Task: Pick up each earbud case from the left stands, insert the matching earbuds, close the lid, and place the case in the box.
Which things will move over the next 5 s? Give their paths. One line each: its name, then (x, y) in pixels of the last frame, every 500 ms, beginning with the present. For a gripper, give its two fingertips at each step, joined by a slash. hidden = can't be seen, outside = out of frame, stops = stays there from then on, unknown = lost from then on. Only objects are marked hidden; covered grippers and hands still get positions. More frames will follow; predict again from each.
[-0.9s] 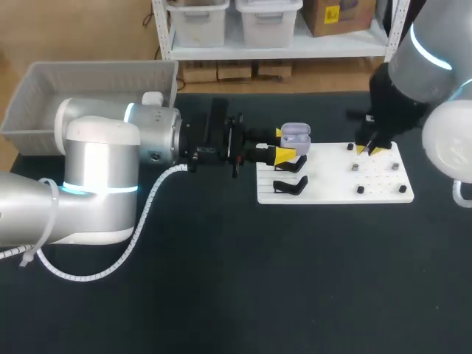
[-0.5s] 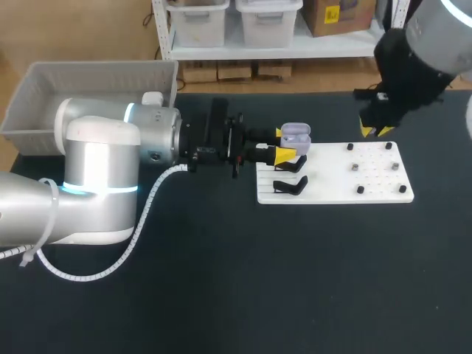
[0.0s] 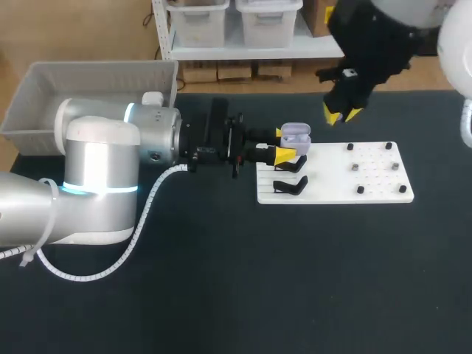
purple earbud: (339, 119) (317, 126) (299, 131) (296, 133) (294, 133) (293, 134) (294, 135) (292, 136) stops
robot's right gripper: (334, 120)/(342, 119) (311, 128)/(319, 126) (294, 132)/(301, 129) (291, 134)/(298, 131) (288, 135)/(296, 132) (288, 136)/(295, 133) (289, 136)/(296, 133) (288, 136)/(295, 133) (287, 138)/(295, 135) (284, 114)/(323, 108) (299, 98)/(347, 104)

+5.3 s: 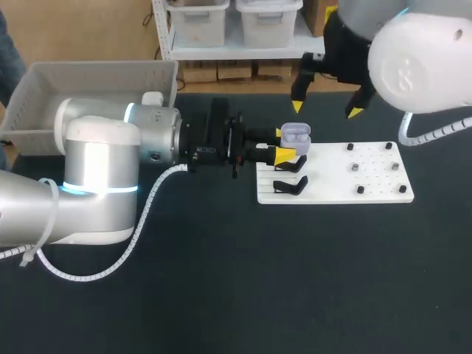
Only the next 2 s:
purple earbud case: (296, 140) (296, 140) (296, 144) (285, 133) (214, 84)
robot's left gripper: (294, 142)/(294, 152) (294, 142)/(294, 152) (294, 142)/(294, 152) (283, 132)/(284, 141) (209, 84)/(212, 93)
robot's right gripper: (300, 110)/(347, 115) (298, 124)/(345, 126) (302, 127)/(350, 129) (323, 108)/(371, 110) (346, 120)/(395, 123)

